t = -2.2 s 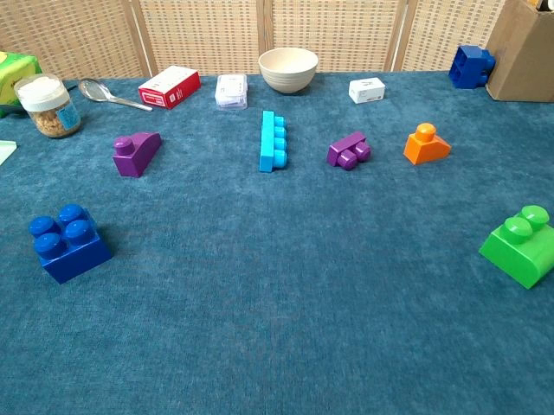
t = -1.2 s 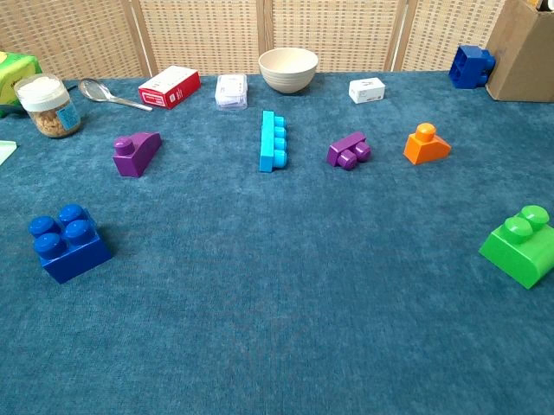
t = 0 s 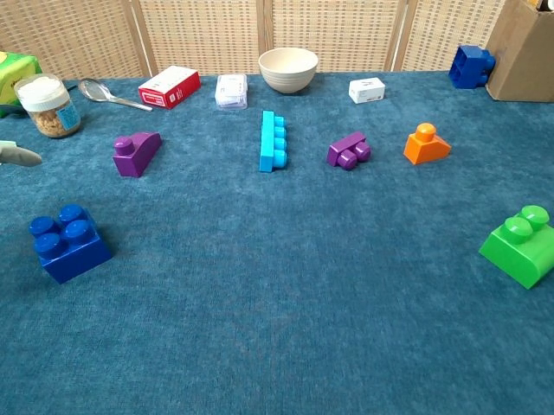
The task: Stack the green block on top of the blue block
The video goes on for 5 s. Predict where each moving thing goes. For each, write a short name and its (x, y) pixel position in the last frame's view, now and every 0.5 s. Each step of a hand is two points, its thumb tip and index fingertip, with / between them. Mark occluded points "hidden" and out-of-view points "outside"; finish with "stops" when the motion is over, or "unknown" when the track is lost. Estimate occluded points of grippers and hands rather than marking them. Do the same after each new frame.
blue four-stud block: (71, 245) (71, 245) (71, 245) (71, 245) (71, 245) (81, 244) (97, 194) (195, 165) (304, 180) (360, 207) (377, 211)
left robot hand: (0, 244)/(40, 160) (25, 266)/(68, 181) (40, 267)/(75, 203) (37, 267)/(72, 207) (30, 272)/(66, 212) (55, 262)/(74, 212) (67, 212)/(90, 156) (164, 180)/(196, 125) (276, 190)/(308, 146) (336, 214)/(365, 175) (357, 201)/(394, 152)

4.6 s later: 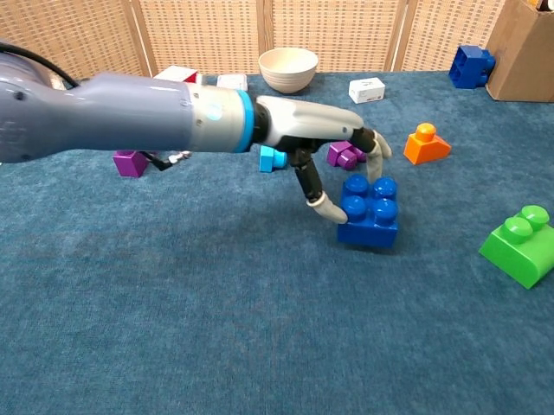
blue four-stud block: (369, 213) (379, 210) stops
green curved block: (522, 246) (522, 246) (522, 246) (522, 246) (522, 246) (522, 246) (522, 246) (522, 246) (522, 246) (522, 243) (523, 219)
left robot hand: (345, 219)/(374, 181) (360, 197)/(399, 145) (311, 134)/(353, 71) (129, 83)/(165, 12) outside outside outside outside outside outside outside
right robot hand: outside outside outside outside outside (552, 238)/(522, 157) (552, 255)/(509, 177) (552, 268)/(498, 197) (551, 271)/(495, 212) (549, 268)/(495, 222) (550, 243)/(498, 199)

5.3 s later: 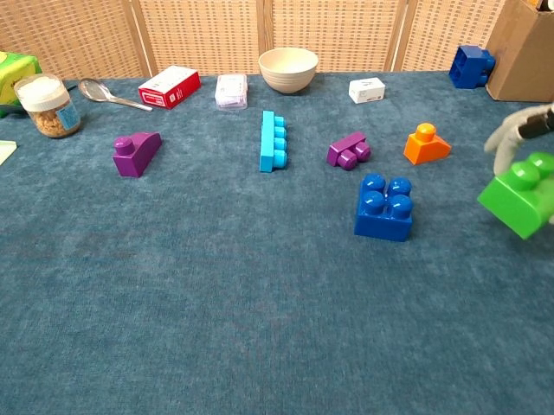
green curved block: (523, 195) (492, 170) (457, 153) (426, 144) (401, 164) (384, 174) (384, 172) (390, 172) (395, 173) (393, 177) (390, 180)
right robot hand: (550, 220)/(499, 175) (519, 194)/(466, 150) (488, 174)/(432, 134) (458, 163)/(400, 128) (433, 180)/(373, 151) (417, 188)/(358, 165) (417, 185)/(358, 164) (422, 185)/(363, 164) (427, 186)/(367, 166) (425, 190)/(366, 170) (422, 192)/(363, 174)

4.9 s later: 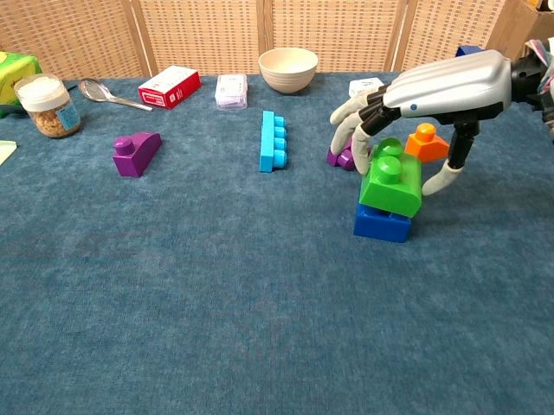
green curved block: (390, 179) (390, 182) (393, 187) stops
right robot hand: (422, 192)/(364, 174) (421, 195)/(362, 176) (424, 199)/(364, 182) (429, 204)/(346, 174) (425, 179)/(346, 119) (398, 149)/(329, 108) (350, 193)/(292, 144) (337, 205)/(285, 151) (333, 216)/(284, 158) (332, 226)/(284, 166) (333, 232)/(286, 172)

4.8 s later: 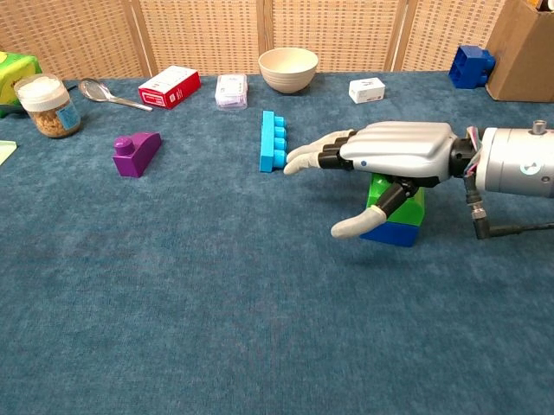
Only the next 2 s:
right robot hand: (332, 232)/(285, 172) (333, 232)/(286, 173) (353, 172)/(307, 116) (455, 77)/(435, 23) outside

